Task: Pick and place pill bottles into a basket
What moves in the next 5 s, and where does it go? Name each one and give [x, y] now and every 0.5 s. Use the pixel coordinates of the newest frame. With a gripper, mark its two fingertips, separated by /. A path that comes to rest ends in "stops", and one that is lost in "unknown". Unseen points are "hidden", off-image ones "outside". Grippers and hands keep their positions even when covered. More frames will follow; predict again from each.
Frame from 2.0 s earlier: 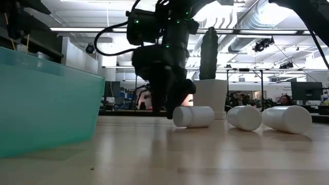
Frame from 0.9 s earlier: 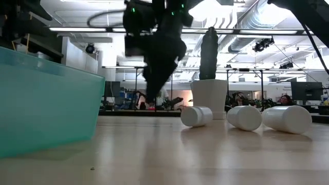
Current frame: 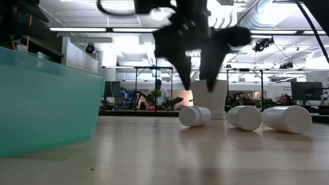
white pill bottle: [195, 117] [186, 116] [162, 116] [148, 116] [138, 117] [137, 117] [138, 117] [158, 83] [140, 54] [113, 28] [85, 3]
white pill bottle: [244, 118] [247, 118] [255, 118] [261, 119] stops
robot's right gripper: [211, 90]/[190, 89] [225, 114]/[203, 112] [208, 118]/[186, 114] [200, 109]/[199, 107] [119, 74]/[139, 86] [122, 101]/[144, 109] [130, 124]/[149, 129] [162, 103]/[173, 110] outside outside outside/[99, 6]

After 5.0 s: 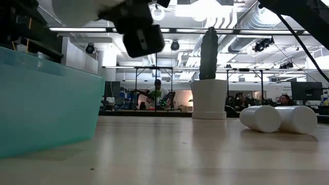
white pill bottle: [85, 3] [98, 10] hidden [2, 22] [4, 15] [34, 25] [82, 49] [89, 53] [87, 49] [70, 50] [63, 58]
robot's left gripper: [40, 37]/[46, 19] [39, 39]/[46, 21] [39, 39]/[46, 21] [36, 40]/[44, 22] [36, 40]/[44, 22] [36, 40]/[44, 23] [31, 43]/[40, 26] [33, 44]/[43, 28] [51, 36]/[57, 20] [56, 31]/[62, 15] [54, 33]/[61, 16]
robot's right gripper: outside/[99, 6] outside/[111, 21] outside outside outside outside/[49, 3] [70, 28]/[92, 51] [75, 31]/[100, 50] [78, 30]/[105, 45] [50, 26]/[83, 45] [37, 33]/[75, 57]

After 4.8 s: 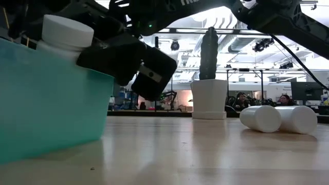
white pill bottle: [261, 119] [261, 119] [261, 119] [261, 119] [261, 119] [261, 119] [261, 119] [263, 119] [265, 119] [269, 119] [269, 119]
white pill bottle: [291, 119] [291, 119] [291, 119] [291, 119] [291, 119] [291, 119] [292, 119] [295, 119] [298, 120] stops
teal plastic basket: [51, 102] [50, 102] [45, 103] stops
robot's left gripper: [55, 32]/[62, 15] [52, 34]/[59, 18] [50, 36]/[57, 19] [48, 37]/[54, 21] [45, 39]/[51, 23] [44, 40]/[50, 24] [40, 42]/[46, 27] stops
robot's right gripper: [39, 33]/[77, 54] [30, 25]/[81, 62] [31, 2]/[67, 41] [72, 43]/[93, 70] [125, 76]/[140, 83] [175, 81]/[190, 80] [223, 110]/[236, 101] [236, 122]/[256, 110] [239, 127]/[259, 115] [219, 115]/[235, 110] [252, 100]/[258, 96]

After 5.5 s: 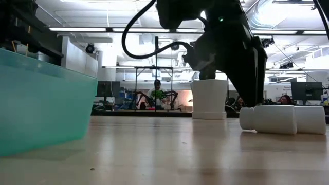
white pill bottle: [268, 119] [268, 119] [268, 119] [273, 120] [264, 119] [256, 117] [231, 109] [155, 75] [112, 47] [95, 39] [81, 44]
robot's right gripper: [254, 106]/[260, 102] [250, 107]/[256, 103] [244, 109]/[254, 104] [262, 129]/[272, 120] [248, 137]/[259, 132] [248, 136]/[254, 133] [216, 121]/[224, 120] [131, 76]/[144, 81] [93, 40]/[108, 51] [56, 26]/[73, 41] [30, 24]/[52, 43]

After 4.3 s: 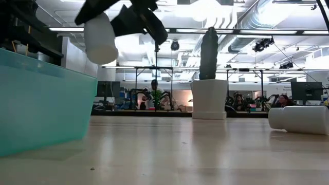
white pill bottle: [100, 37] [86, 42] [72, 46] [50, 51] [15, 56] hidden hidden hidden hidden hidden hidden
teal plastic basket: [44, 103] [44, 103] [45, 103] [46, 103] [46, 103] [48, 103] [50, 103] stops
robot's right gripper: [80, 26]/[94, 38] [35, 29]/[56, 47] [30, 25]/[52, 44] [21, 14]/[46, 39] outside/[36, 49] [29, 50]/[65, 82] [51, 37]/[74, 61] [115, 47]/[131, 55] [184, 88]/[201, 89] [260, 107]/[268, 96] [257, 106]/[267, 94]

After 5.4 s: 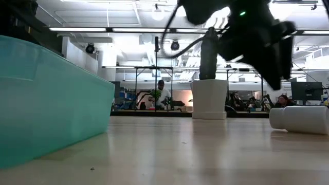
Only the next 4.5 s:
white pill bottle: [300, 120] [300, 120] [299, 120] [298, 120] [284, 115] [216, 79] [118, 34] [21, 54] hidden hidden
robot's right gripper: [278, 90]/[287, 79] [269, 96]/[288, 94] [279, 114]/[296, 112] [263, 131]/[283, 135] [272, 136]/[282, 138] [189, 79]/[198, 88] [106, 21]/[116, 35] outside/[10, 50] outside/[24, 75] outside/[36, 2]

